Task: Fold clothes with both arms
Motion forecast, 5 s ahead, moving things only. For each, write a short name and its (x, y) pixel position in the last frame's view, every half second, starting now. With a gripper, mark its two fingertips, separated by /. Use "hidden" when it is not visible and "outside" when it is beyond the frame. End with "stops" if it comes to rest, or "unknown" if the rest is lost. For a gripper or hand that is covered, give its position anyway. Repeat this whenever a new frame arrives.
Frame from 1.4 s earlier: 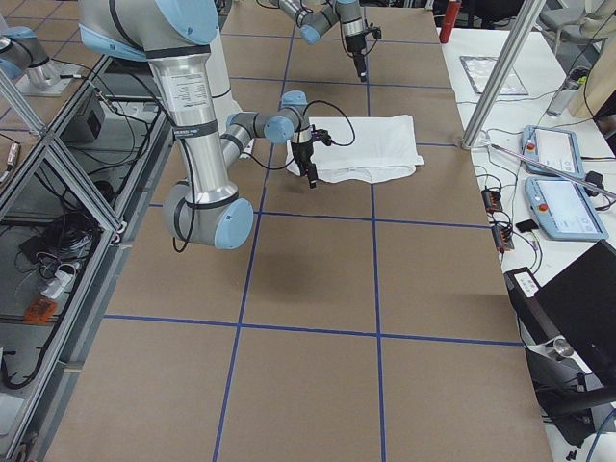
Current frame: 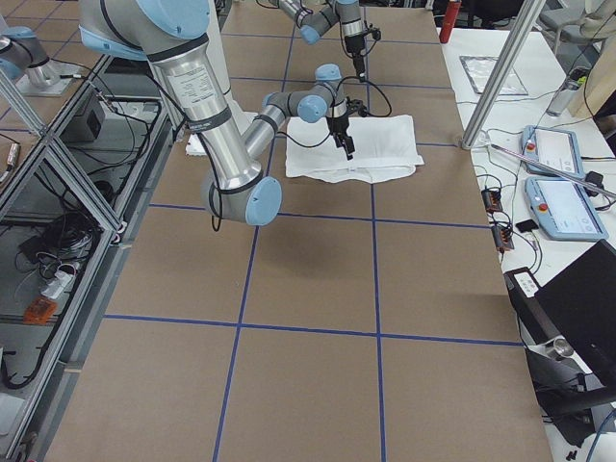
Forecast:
robot's left gripper: (360, 78)/(363, 83) (360, 79)/(363, 83) (361, 79)/(363, 83) (360, 78)/(363, 83) (349, 77)/(352, 81) (309, 97)/(313, 101) (289, 111)/(295, 117) (291, 118)/(297, 125) stops
robot's right gripper: (339, 148)/(349, 159) (346, 156)/(357, 168) (352, 169)/(363, 180) (358, 179)/(370, 191) (349, 159)/(359, 175) (334, 150)/(341, 169) (324, 144)/(327, 164) stops

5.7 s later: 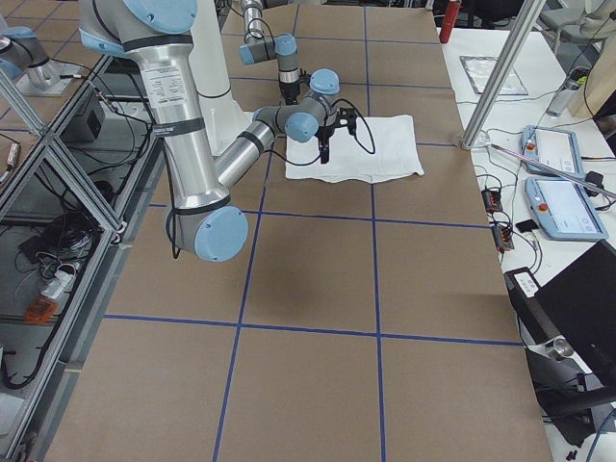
robot's right gripper: (321, 142)/(324, 162) (321, 142)/(324, 163) (319, 140)/(318, 160) (302, 141)/(294, 158) (291, 152)/(280, 166) (293, 154)/(281, 168) (295, 155)/(284, 169) (296, 156)/(284, 169) (294, 157)/(283, 170) (292, 159)/(285, 167) (293, 155)/(292, 156)

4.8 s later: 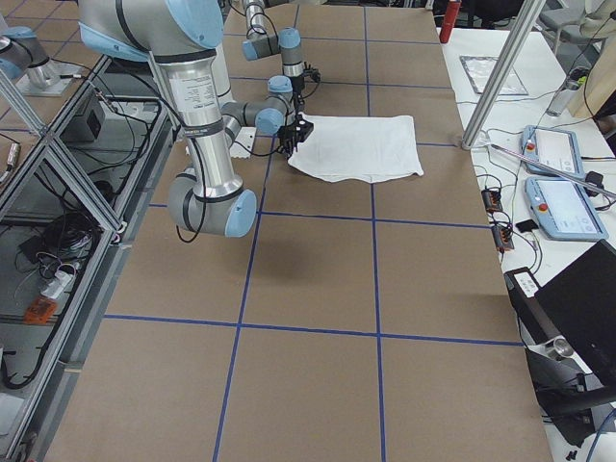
white garment: (355, 147) (355, 147) (344, 144) (327, 139) (310, 135) (309, 135) (317, 136) (323, 137) stops
robot's left gripper: (300, 119)/(300, 119) (300, 118)/(300, 118) (296, 112)/(296, 113) (278, 98)/(278, 98) (258, 83)/(258, 83) (278, 76)/(278, 76) (307, 76)/(307, 76) (322, 80)/(322, 81) (340, 94)/(340, 94) (346, 102)/(346, 102) (347, 105)/(347, 105)
robot's right gripper: (291, 158)/(290, 160) (293, 152)/(292, 153) (286, 144)/(286, 145) (267, 127)/(266, 128) (256, 115)/(255, 116) (269, 112)/(268, 113) (295, 111)/(294, 112) (311, 117)/(310, 118) (324, 123)/(323, 124) (332, 132)/(331, 133) (338, 137)/(337, 138)

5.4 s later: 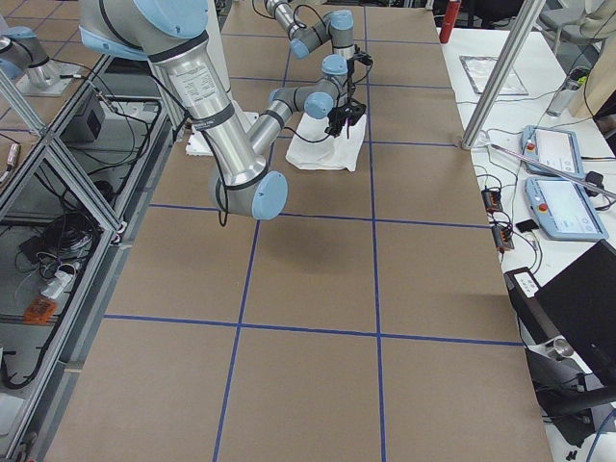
robot's left gripper: (347, 105)/(347, 105) (346, 104)/(349, 105) (354, 92)/(363, 98) (364, 74)/(371, 82) (377, 37)/(378, 46) (370, 5)/(366, 15) outside/(358, 4) outside/(356, 2) outside outside/(347, 0) outside/(345, 1)
robot's right gripper: (338, 138)/(337, 139) (338, 138)/(337, 139) (345, 128)/(335, 141) (355, 128)/(347, 145) (379, 168)/(380, 188) (371, 224)/(380, 249) (355, 257)/(366, 286) (345, 271)/(354, 302) (337, 278)/(341, 311) (335, 282)/(337, 315) (321, 295)/(320, 330)

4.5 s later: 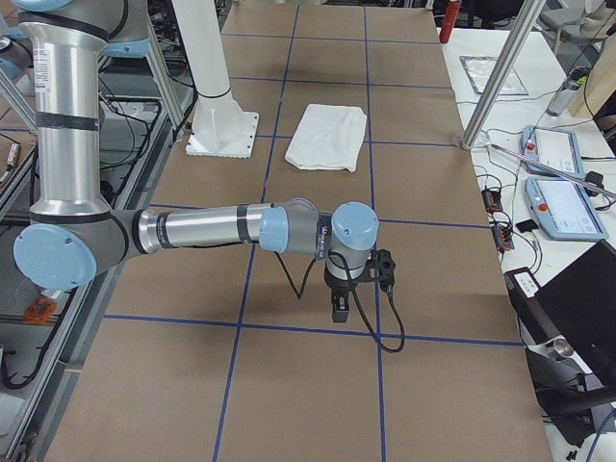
robot's right gripper: (335, 281)/(337, 315) (321, 295)/(321, 329) (318, 302)/(316, 337) (319, 302)/(318, 336) (323, 301)/(322, 336) (331, 302)/(331, 337) (341, 302)/(341, 337) (342, 302)/(343, 336) (347, 303)/(348, 337) stops

